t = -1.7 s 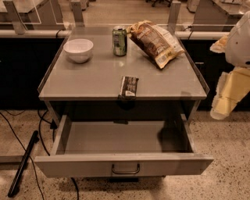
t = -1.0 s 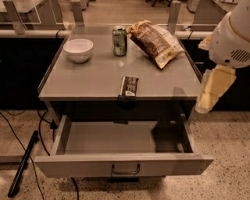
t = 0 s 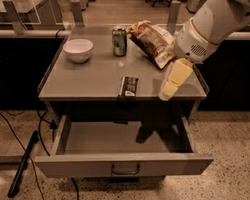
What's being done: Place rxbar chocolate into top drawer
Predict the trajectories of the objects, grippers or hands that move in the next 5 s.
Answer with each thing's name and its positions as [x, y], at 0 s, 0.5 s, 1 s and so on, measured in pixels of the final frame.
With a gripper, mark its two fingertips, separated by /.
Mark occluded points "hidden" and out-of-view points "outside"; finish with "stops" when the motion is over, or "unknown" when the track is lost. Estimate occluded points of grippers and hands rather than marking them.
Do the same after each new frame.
robot gripper: [164, 98]/[166, 49] [164, 100]/[168, 50] [157, 100]/[162, 51] [144, 97]/[149, 50] [138, 96]/[143, 51] [134, 96]/[140, 54] [132, 98]/[138, 57] [129, 101]/[136, 60] [126, 104]/[132, 62] [125, 108]/[131, 66] [125, 109]/[130, 68]

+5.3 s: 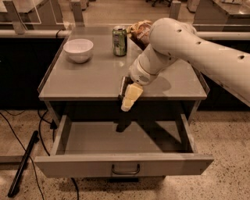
black rxbar chocolate bar: [129, 88] [128, 87] [128, 86] [127, 85] [127, 79] [127, 71] [127, 71] [131, 79] [137, 94] [137, 99] [137, 108]
robot gripper: [125, 109]/[130, 69] [124, 104]/[129, 78] [124, 101]/[128, 81] [124, 98]/[127, 79] [124, 91]/[128, 74] [125, 83]/[128, 66] [125, 84]/[129, 66] [129, 94]/[133, 74] [132, 109]/[137, 88] [133, 114]/[138, 93] [133, 123]/[138, 103]

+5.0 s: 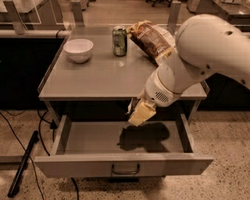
black rxbar chocolate bar: [137, 108] [138, 119] [139, 130] [139, 130] [139, 134] [137, 137] [136, 137] stops
robot gripper: [133, 123]/[138, 103] [134, 134]/[138, 114] [135, 144]/[139, 125] [135, 144]/[139, 125] [135, 147]/[139, 129] [133, 148]/[138, 131] [132, 148]/[137, 131] [132, 148]/[137, 132] [132, 148]/[138, 131] stops

